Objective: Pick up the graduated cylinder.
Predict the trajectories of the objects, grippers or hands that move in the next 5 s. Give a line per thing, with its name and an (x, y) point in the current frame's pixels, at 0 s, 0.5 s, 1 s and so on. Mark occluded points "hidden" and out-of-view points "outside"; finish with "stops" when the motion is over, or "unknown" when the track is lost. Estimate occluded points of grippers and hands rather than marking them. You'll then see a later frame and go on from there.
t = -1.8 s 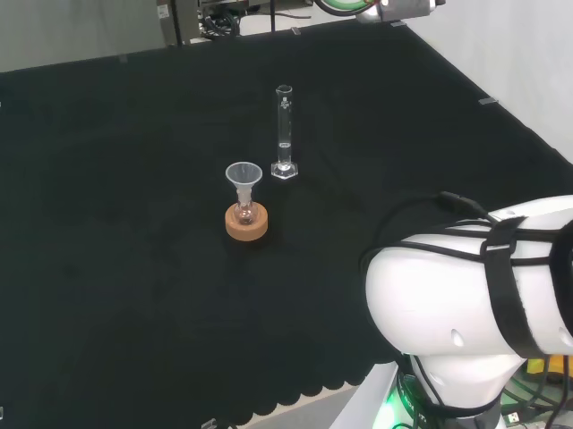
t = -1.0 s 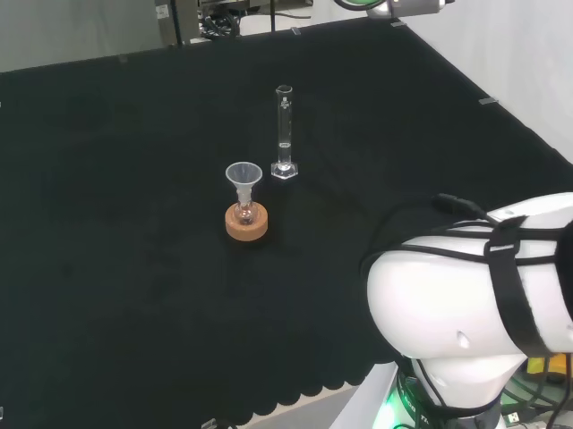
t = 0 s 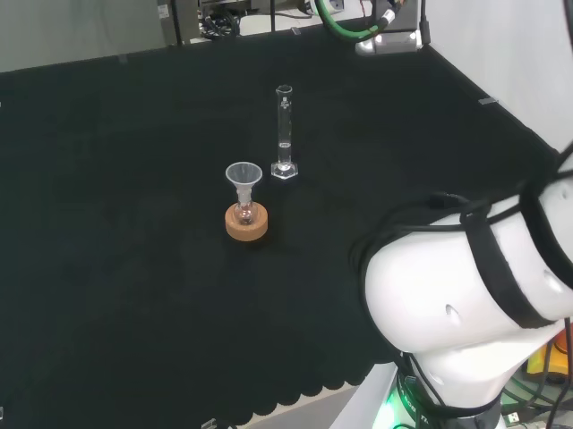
robot's hand: outside (314, 0) (323, 28) outside (330, 20) (311, 77) (321, 91) (309, 115) (299, 124) (287, 128) (281, 126)

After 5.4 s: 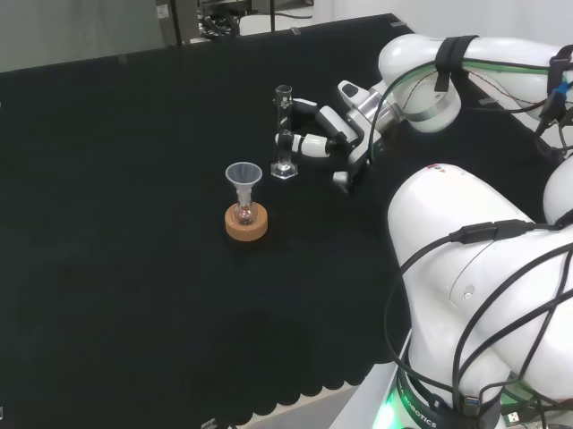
glass graduated cylinder: (284, 134) (284, 134) (284, 134) (284, 134) (284, 134) (284, 134) (284, 134) (285, 133) (288, 129) (293, 122) (302, 121)
robot's hand: (278, 127) (275, 129) (272, 136) (273, 133) (274, 131) (275, 131) (272, 128) (274, 130) (276, 129) (283, 125) (287, 118)

